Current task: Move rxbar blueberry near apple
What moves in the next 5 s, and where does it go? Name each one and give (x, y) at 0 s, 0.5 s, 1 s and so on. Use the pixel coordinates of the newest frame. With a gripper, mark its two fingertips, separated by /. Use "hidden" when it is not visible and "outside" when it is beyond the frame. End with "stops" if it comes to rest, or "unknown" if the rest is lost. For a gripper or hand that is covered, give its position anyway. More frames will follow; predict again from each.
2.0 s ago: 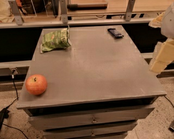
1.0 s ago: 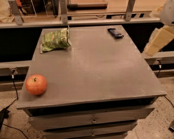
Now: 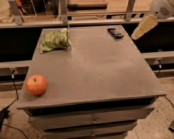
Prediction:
robot gripper with yellow fingers: (132, 38)/(149, 5) (129, 37)/(146, 9) (121, 34)/(140, 13) (116, 30)/(134, 14) (114, 29)/(133, 14) (110, 29)/(128, 16) (105, 28)/(123, 18) (106, 32)/(122, 23) (106, 35)/(122, 27) (106, 37)/(122, 29) (106, 37)/(122, 29)

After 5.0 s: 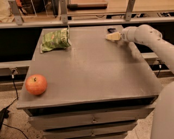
dark blue RXBAR blueberry bar: (116, 33) (115, 33) (114, 33) (113, 34) (113, 34) (113, 34) (113, 33) (120, 17) (125, 1) (125, 2) (129, 5)
robot gripper with yellow fingers: (106, 37)/(122, 29) (106, 36)/(118, 30) (107, 35)/(116, 31) (108, 35)/(115, 31) (109, 35)/(114, 31) (109, 35)/(115, 31) (109, 34)/(115, 31) (117, 19)/(122, 15) (122, 2)/(127, 0) (122, 4)/(127, 0) (125, 7)/(131, 1)

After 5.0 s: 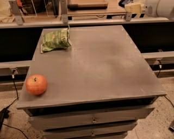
dark blue RXBAR blueberry bar: (129, 5) (125, 15) (124, 18) (110, 26) (97, 38) (85, 50) (72, 63) (71, 68) (70, 73) (69, 77) (70, 80)
robot gripper with yellow fingers: (125, 7)/(131, 1) (122, 17)/(128, 11) (120, 21)/(127, 14) (107, 30)/(112, 22) (95, 42)/(98, 32) (83, 55)/(85, 43) (71, 67)/(72, 55) (70, 72)/(71, 60) (69, 77)/(69, 65) (67, 81)/(67, 69) (72, 89)/(71, 63)

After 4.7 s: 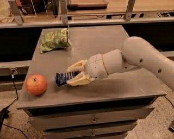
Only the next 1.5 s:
robot gripper with yellow fingers: (67, 82)/(67, 70) (74, 92)/(72, 59) (82, 85)/(80, 45) (87, 74)/(85, 35)

